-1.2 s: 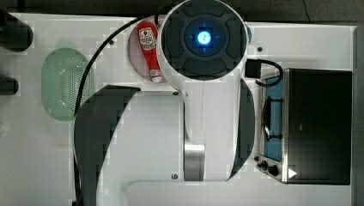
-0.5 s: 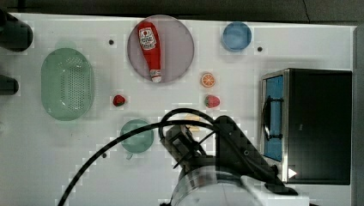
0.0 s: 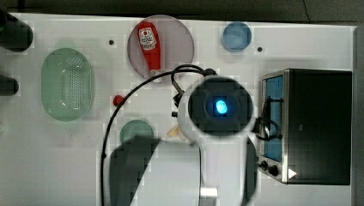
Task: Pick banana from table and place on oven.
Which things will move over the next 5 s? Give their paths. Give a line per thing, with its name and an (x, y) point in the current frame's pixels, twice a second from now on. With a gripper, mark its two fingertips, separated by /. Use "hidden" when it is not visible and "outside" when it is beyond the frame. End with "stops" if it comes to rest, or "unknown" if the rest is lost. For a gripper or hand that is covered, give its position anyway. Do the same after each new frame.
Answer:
yellow peeled banana: (187, 125) (187, 125) (187, 125) hidden hidden hidden hidden hidden hidden hidden (314, 135)
gripper: (207, 138)/(185, 109) (202, 137)/(185, 115) (200, 125)/(184, 106) (193, 134)/(178, 116) (186, 131)/(177, 121) (188, 126)/(183, 120) (190, 114)/(183, 106) (202, 120)/(194, 108) (275, 117)/(266, 107) (334, 135)/(325, 127) (346, 146)/(330, 131)

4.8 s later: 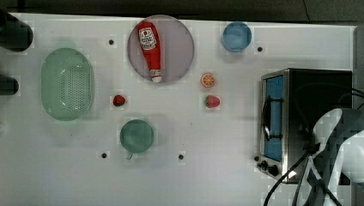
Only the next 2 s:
gripper: (340, 144)/(330, 135) (348, 141)/(321, 120) (354, 135)/(322, 116) (352, 156)/(313, 122) (257, 135)/(224, 96)

